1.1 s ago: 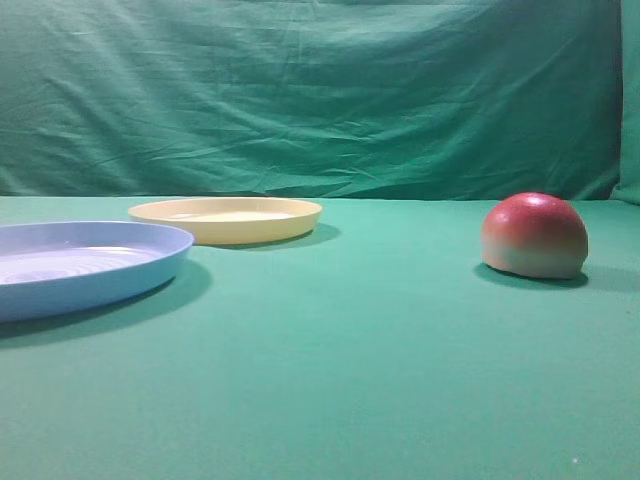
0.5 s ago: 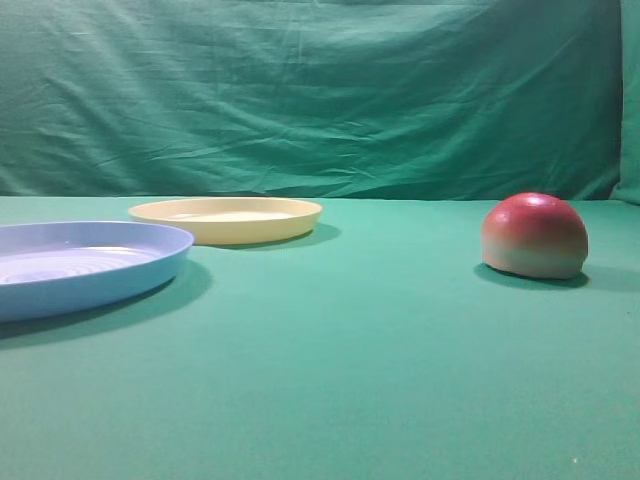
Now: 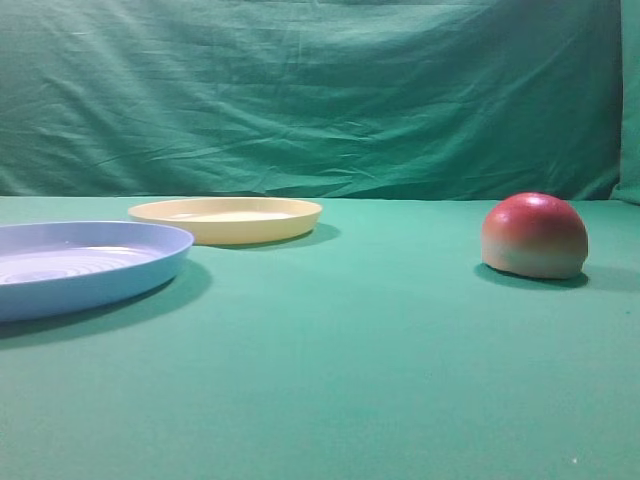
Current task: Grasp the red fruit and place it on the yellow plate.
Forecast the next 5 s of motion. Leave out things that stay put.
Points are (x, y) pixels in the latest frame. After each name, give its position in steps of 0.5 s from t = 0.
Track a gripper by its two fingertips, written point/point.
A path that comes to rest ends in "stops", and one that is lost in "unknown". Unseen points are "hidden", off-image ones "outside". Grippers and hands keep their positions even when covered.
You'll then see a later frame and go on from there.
red fruit: (535, 236) (535, 236) (535, 236) (535, 236) (535, 236) (535, 236) (520, 210) (502, 180) (381, 167) (259, 162) (237, 201)
black robot gripper: outside outside outside outside outside (509, 127)/(571, 125) (490, 161)/(549, 154) (469, 199)/(525, 188) (342, 189)/(402, 182) (218, 157)/(282, 154) (221, 25)/(291, 27)

